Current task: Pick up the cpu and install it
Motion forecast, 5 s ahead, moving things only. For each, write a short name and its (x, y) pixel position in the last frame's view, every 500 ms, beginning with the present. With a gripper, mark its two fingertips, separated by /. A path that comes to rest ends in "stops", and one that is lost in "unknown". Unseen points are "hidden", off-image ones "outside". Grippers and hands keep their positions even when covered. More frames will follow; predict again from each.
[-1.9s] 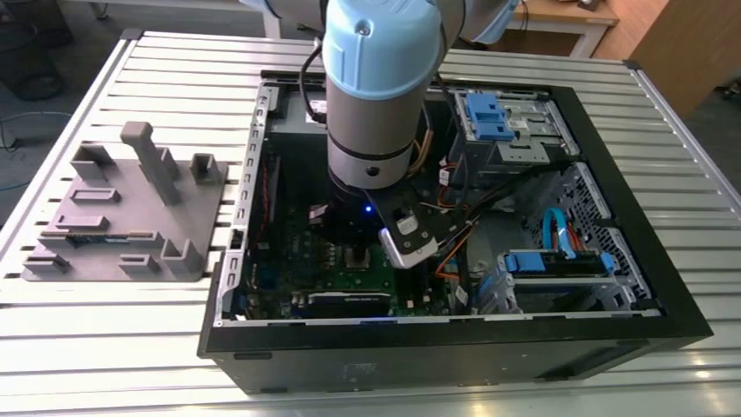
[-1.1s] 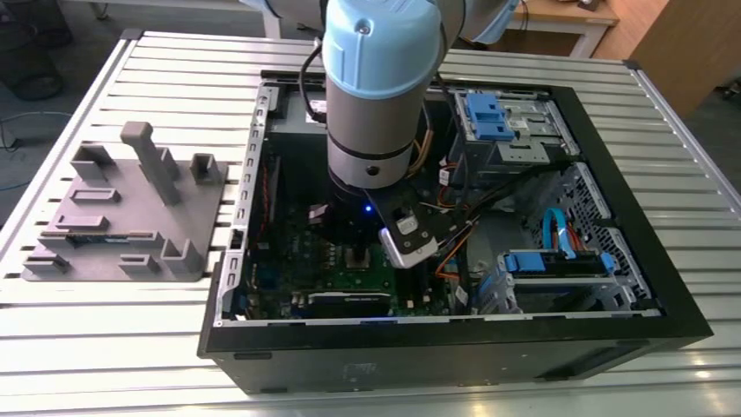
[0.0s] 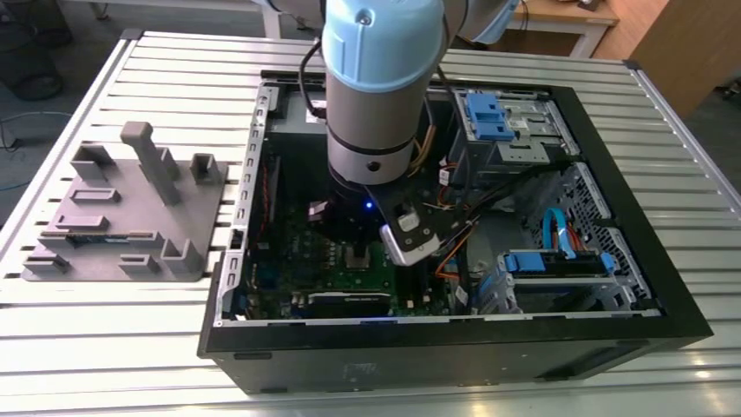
gripper: (362, 260)/(361, 260) (362, 259)/(361, 259) (362, 256)/(362, 256) (362, 255)/(362, 255) (362, 255)/(362, 255) (362, 253)/(362, 253) (367, 250)/(367, 250) (373, 246)/(373, 246) (382, 243)/(382, 243) (392, 240)/(391, 240) (394, 235)/(394, 235)

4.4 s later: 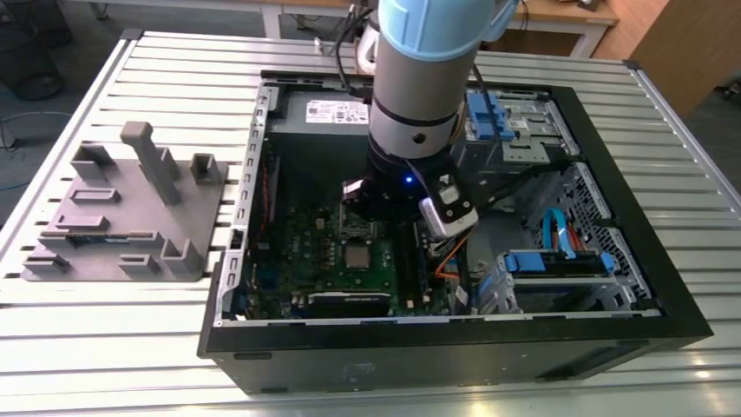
gripper: (390, 241)/(390, 241) (394, 236)/(394, 236) (394, 231)/(394, 231) (395, 230)/(394, 230) stops

